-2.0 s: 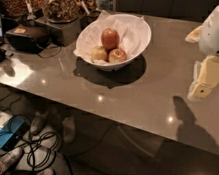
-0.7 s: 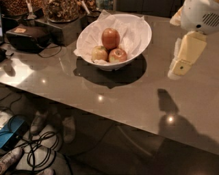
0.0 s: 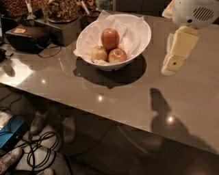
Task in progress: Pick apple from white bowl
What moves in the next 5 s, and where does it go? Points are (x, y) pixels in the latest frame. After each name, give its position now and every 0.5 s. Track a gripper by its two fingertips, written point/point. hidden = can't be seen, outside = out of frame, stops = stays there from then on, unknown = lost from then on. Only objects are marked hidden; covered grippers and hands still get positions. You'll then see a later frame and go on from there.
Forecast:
yellow-fingered gripper: (167, 73)/(164, 16) (150, 61)/(153, 10) (143, 56)/(149, 8) (132, 49)/(143, 6) (126, 44)/(139, 5) (122, 42)/(134, 6) (114, 40)/(127, 8) (110, 39)/(124, 12) (106, 39)/(121, 18) (104, 39)/(120, 24) (104, 41)/(120, 28)

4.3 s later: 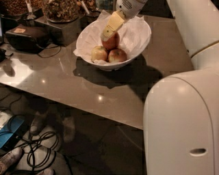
yellow-fingered gripper: (104, 39)/(120, 23) (104, 40)/(120, 26) (105, 42)/(120, 30) (105, 43)/(121, 33) (105, 42)/(121, 33) (104, 41)/(119, 31) (102, 41)/(117, 30) (101, 42)/(116, 31) (102, 43)/(115, 33) (104, 44)/(114, 36) (105, 43)/(113, 37)

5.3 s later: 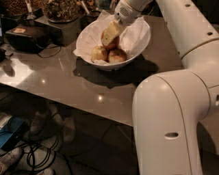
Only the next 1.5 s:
red apple: (110, 39) (107, 34) (102, 28) (93, 22)
yellow-fingered gripper: (105, 43)/(113, 37) (101, 39)/(110, 32) (96, 33)/(105, 26) (89, 28)/(97, 20)

